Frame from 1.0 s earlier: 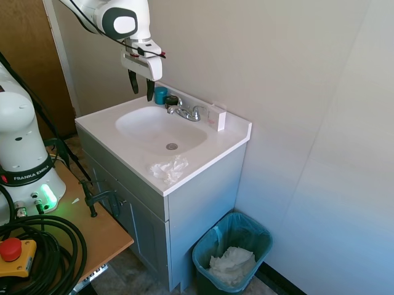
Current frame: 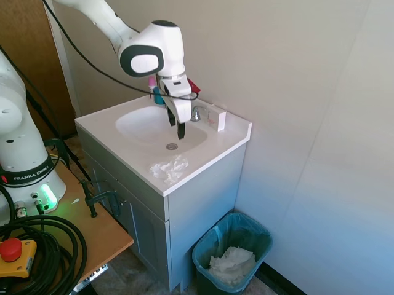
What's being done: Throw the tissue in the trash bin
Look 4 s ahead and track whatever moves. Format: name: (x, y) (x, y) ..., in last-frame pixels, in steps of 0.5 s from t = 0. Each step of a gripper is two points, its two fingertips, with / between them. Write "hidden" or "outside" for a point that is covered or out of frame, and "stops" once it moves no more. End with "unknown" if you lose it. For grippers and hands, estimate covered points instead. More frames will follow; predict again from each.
crumpled white tissue: (169, 169) (166, 172) (165, 170) (166, 168) (173, 168) (197, 169) (220, 170) (236, 173) (237, 181)
robot gripper: (172, 125)/(181, 139) (169, 148)/(176, 164) (168, 156)/(174, 169) (171, 158)/(175, 167) (180, 161)/(182, 166) (204, 162)/(206, 166) (229, 163)/(230, 166) (246, 166)/(247, 168) (247, 173)/(249, 176)

